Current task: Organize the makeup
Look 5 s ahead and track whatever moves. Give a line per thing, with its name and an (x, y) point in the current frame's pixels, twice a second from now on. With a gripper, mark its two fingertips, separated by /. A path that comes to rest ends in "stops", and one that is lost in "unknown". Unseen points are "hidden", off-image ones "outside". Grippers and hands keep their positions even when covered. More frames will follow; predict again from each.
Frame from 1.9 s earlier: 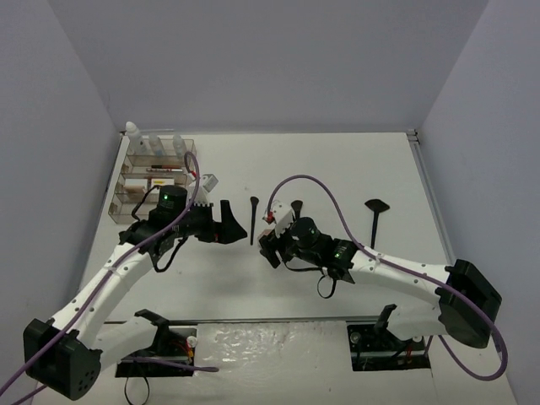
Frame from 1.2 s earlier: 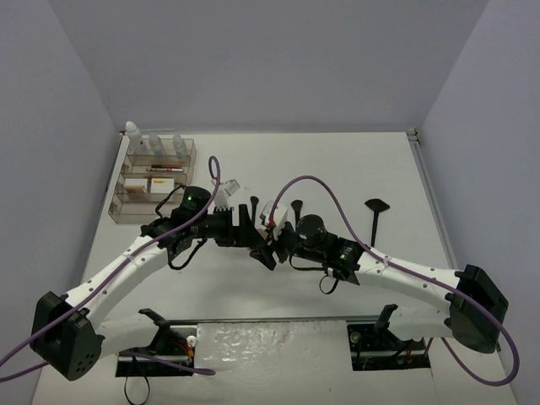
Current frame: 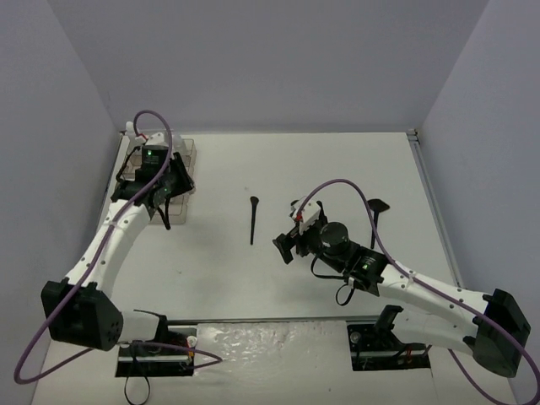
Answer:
round pink powder puff: (187, 185) (164, 181) (166, 181) (168, 181) (168, 181) (167, 181) hidden (158, 183) stops
slim black makeup brush: (253, 219) (253, 219) (253, 219) (253, 219) (253, 219) (253, 219) (253, 219) (253, 219) (253, 219) (245, 217) (221, 208)
robot's left gripper: (186, 186)/(192, 183) (163, 181)/(168, 177) (160, 181)/(171, 173) (148, 174)/(166, 164) (177, 164)/(179, 163) (172, 183)/(174, 182) (159, 185)/(161, 185) (189, 171)/(207, 167) (235, 214)/(255, 216) (248, 221)/(257, 221) (240, 224)/(241, 223)
robot's right gripper: (274, 241)/(297, 220) (280, 239)/(304, 220) (280, 239)/(305, 221) (281, 239)/(306, 222) (289, 237)/(316, 221) (293, 237)/(320, 222) (293, 238)/(320, 222) (294, 238)/(321, 223) (305, 235)/(333, 224) stops

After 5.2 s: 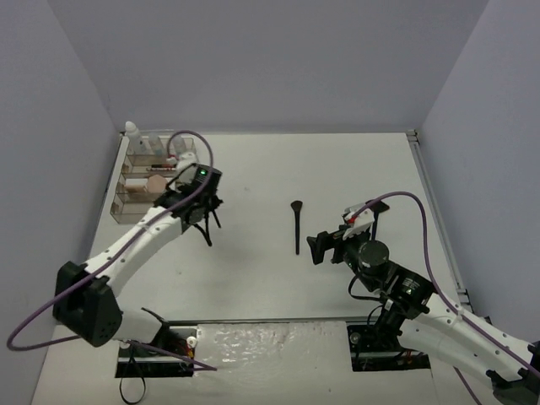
slim black makeup brush: (211, 205) (158, 205) (150, 203) (153, 209) (153, 217) stops
black round-headed powder brush: (297, 225) (297, 225) (297, 225) (297, 225) (297, 225) (297, 225) (297, 225) (283, 224) (262, 215) (256, 209) (235, 209)
robot's left gripper: (208, 200)/(209, 200) (151, 207)/(151, 206) (149, 199)/(149, 198) (149, 204)/(149, 199) (147, 208)/(151, 189) (130, 207)/(153, 187) (144, 220)/(172, 208) (172, 216)/(197, 208) (230, 214)/(252, 209) (256, 215)/(264, 214) (258, 210)/(260, 210)
robot's right gripper: (309, 237)/(337, 227) (308, 239)/(337, 228) (308, 239)/(337, 228) (307, 240)/(336, 229) (307, 238)/(336, 231) (298, 235)/(326, 233) (297, 238)/(307, 238) (288, 243)/(289, 243) (267, 228)/(268, 228) (264, 231)/(265, 230) (257, 236)/(275, 226)

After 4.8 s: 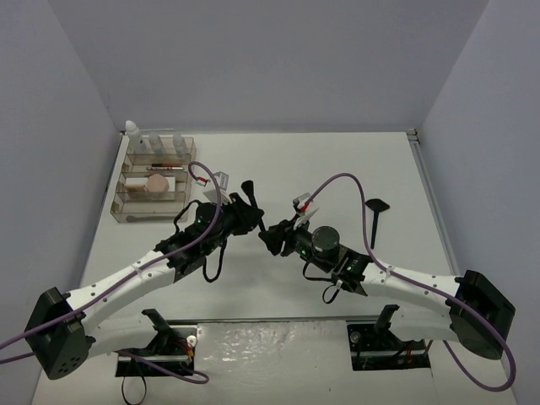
black round-headed powder brush: (256, 209) (204, 208) (156, 203) stops
black fan brush: (375, 221) (375, 221) (375, 221) (375, 221) (375, 221) (375, 221) (375, 221) (369, 219) (317, 213) (253, 215) (244, 214)
robot's left gripper: (261, 212)/(262, 211) (223, 205)/(225, 204) (148, 199)/(149, 197) (148, 204)/(148, 195) (144, 201)/(148, 181) (143, 203)/(169, 189) (156, 218)/(184, 211) (156, 219)/(185, 212) (176, 218)/(201, 212) (225, 220)/(246, 216) (243, 218)/(252, 217)
robot's right gripper: (261, 233)/(268, 229) (272, 233)/(298, 222) (303, 225)/(333, 220) (309, 226)/(339, 222) (332, 220)/(363, 225) (370, 223)/(396, 237) (366, 231)/(385, 241) (366, 227)/(373, 230) (320, 227)/(322, 227) (256, 229)/(257, 228) (247, 227)/(248, 226)

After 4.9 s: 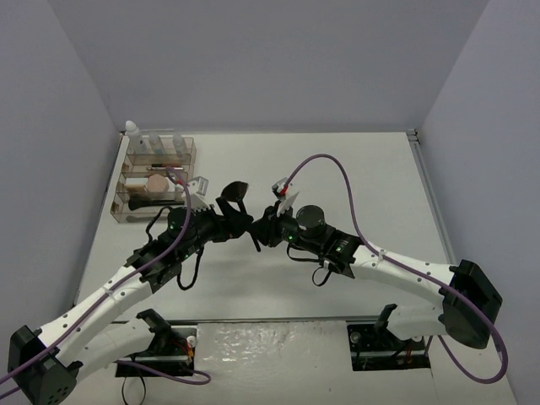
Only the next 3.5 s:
black fan brush: (244, 213) (244, 215) (238, 213) (163, 208) (153, 206) stops
robot's left gripper: (237, 220)/(252, 218) (249, 215)/(251, 214) (244, 212)/(245, 211) (156, 204)/(157, 202) (140, 198)/(140, 195) (140, 208)/(141, 186) (89, 194)/(121, 175) (128, 234)/(162, 227)
robot's right gripper: (248, 227)/(249, 226) (246, 230)/(248, 229) (244, 236)/(267, 223) (296, 215)/(325, 206) (303, 221)/(332, 212) (305, 222)/(334, 213) (341, 200)/(375, 198) (371, 206)/(407, 208)

